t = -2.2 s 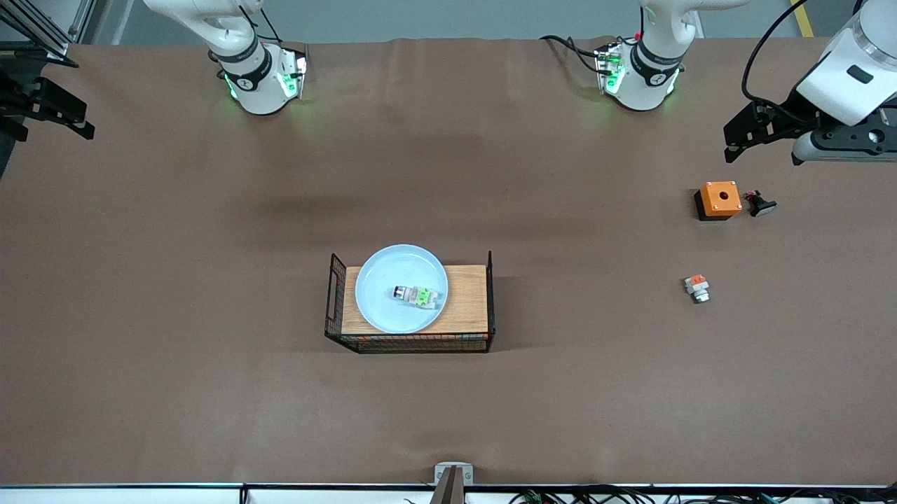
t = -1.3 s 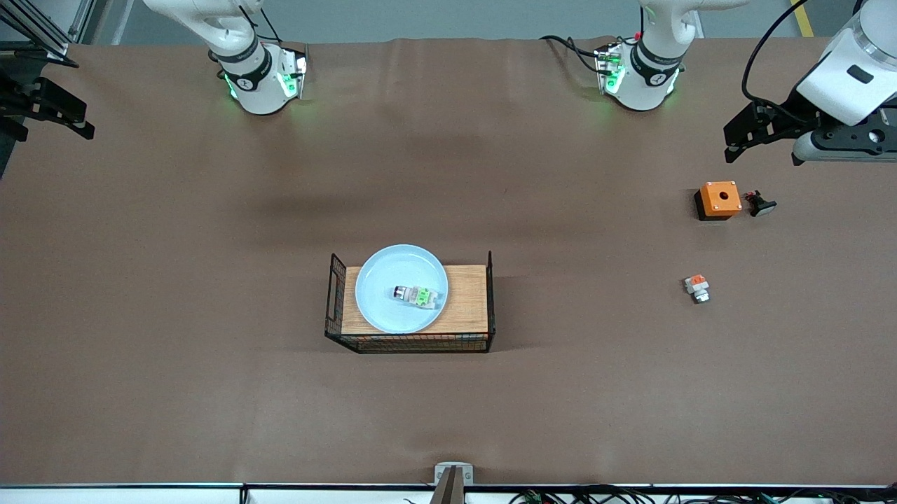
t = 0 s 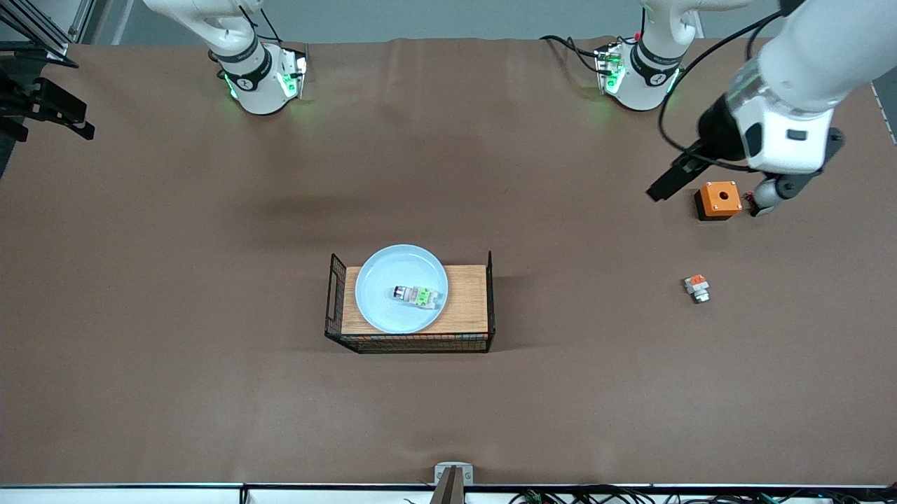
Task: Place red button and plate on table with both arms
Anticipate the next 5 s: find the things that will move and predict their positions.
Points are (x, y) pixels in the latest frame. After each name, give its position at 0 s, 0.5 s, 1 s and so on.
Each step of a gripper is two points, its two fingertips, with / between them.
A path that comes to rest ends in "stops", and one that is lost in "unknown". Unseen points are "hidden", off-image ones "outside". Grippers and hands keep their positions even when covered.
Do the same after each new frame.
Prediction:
push button with green label: (416, 297) (416, 297) (416, 297) (416, 297) (416, 297) (416, 297) (416, 297) (416, 297) (416, 297) (416, 295) (432, 265)
robot's left gripper: (653, 195)/(688, 162) (520, 231)/(539, 186) (458, 274)/(465, 229) (432, 296)/(438, 253) (418, 300)/(425, 258) (415, 303)/(423, 263) (416, 307)/(424, 269) (420, 312)/(427, 275) (418, 312)/(425, 280) (418, 306)/(421, 288) (427, 281)/(433, 262)
robot's right gripper: (29, 136)/(91, 134) (36, 137)/(94, 135) (31, 138)/(75, 139) (56, 153)/(95, 151) (88, 167)/(125, 174) (121, 181)/(153, 202) (157, 195)/(182, 220) (179, 203)/(200, 230) (216, 210)/(231, 243) (250, 208)/(270, 238) (294, 218)/(315, 249)

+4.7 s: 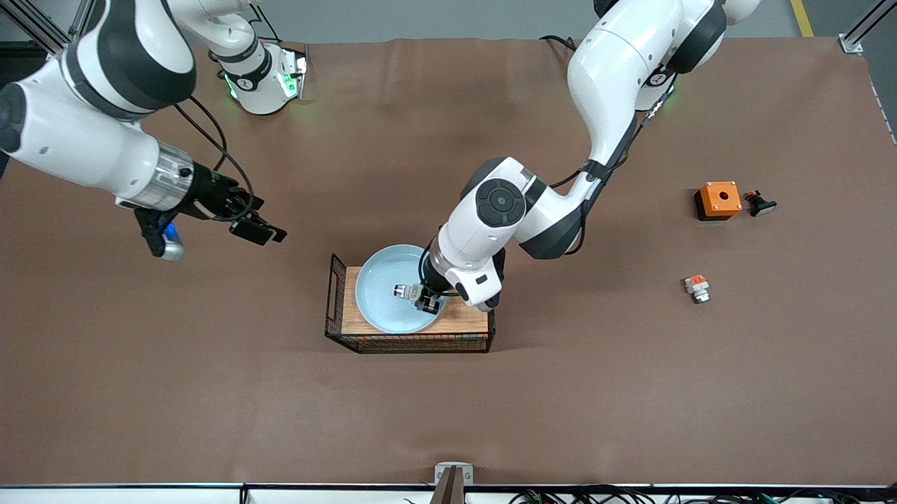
push button with green label: (416, 294) (446, 251) (536, 240) (620, 232) (648, 250) (652, 265) (643, 274) (641, 280) stops
robot's left gripper: (419, 304)/(422, 287) (444, 259)/(452, 240) (559, 223)/(578, 211) (613, 242)/(633, 237) (637, 257)/(655, 256) (646, 271)/(662, 271) (635, 279)/(650, 279) (632, 285)/(647, 286) (633, 287)/(655, 288) (645, 286)/(682, 289) (684, 260)/(727, 263)
robot's right gripper: (263, 206)/(284, 236) (307, 216)/(329, 246) (321, 217)/(345, 245) (339, 230)/(361, 260) (346, 232)/(366, 264) (357, 241)/(378, 271) (364, 245)/(383, 272) (365, 247)/(382, 271) (369, 252)/(381, 268) (370, 256)/(380, 268) (372, 260)/(378, 268)

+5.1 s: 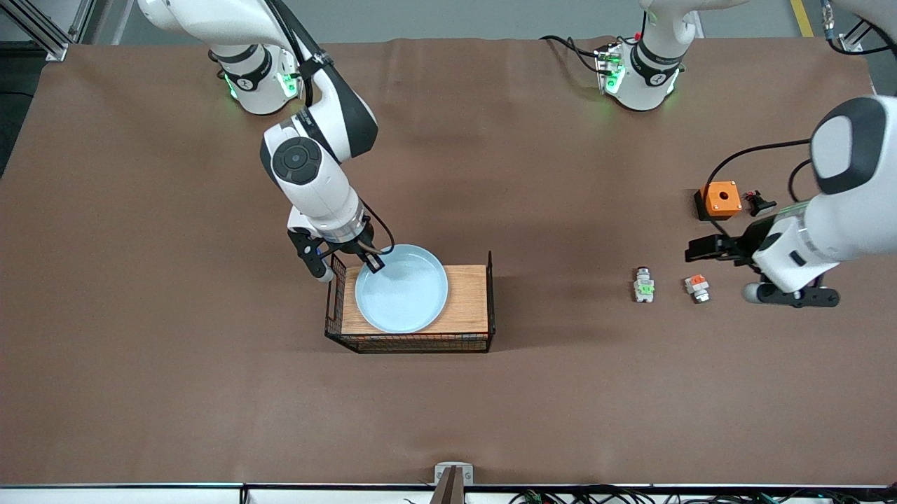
light blue plate: (401, 288) (398, 291) (400, 287) (391, 268) (376, 242) (355, 217) (272, 201) (226, 200) (226, 230) (211, 239) (202, 242)
robot's left gripper: (689, 257)/(733, 261) (723, 239)/(773, 244) (737, 197)/(793, 199) (735, 167)/(793, 170) (734, 142)/(793, 146) (735, 142)/(796, 146) (739, 146)/(801, 150) stops
robot's right gripper: (373, 261)/(377, 267) (375, 263)/(376, 265) (375, 257)/(376, 259) (376, 244)/(377, 245) (369, 219)/(370, 221) (314, 186)/(316, 187) (224, 181)/(225, 181) (180, 193)/(182, 194) (184, 233)/(185, 233) (173, 246)/(174, 246) (163, 255)/(164, 255)

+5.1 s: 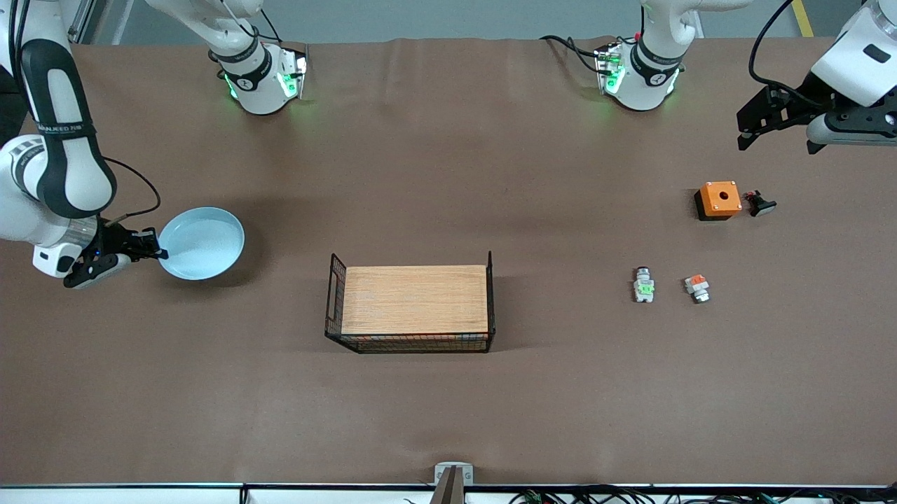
light blue plate: (200, 242) (210, 251) stops
robot's right gripper: (163, 255)/(164, 255) (173, 263)/(175, 262) (177, 266)/(179, 265) (172, 269)/(188, 260) (154, 267)/(182, 256) (121, 256)/(162, 245) (106, 211)/(156, 198) (60, 163)/(117, 156) (38, 141)/(96, 138) (19, 133)/(81, 129) (4, 127)/(70, 123)

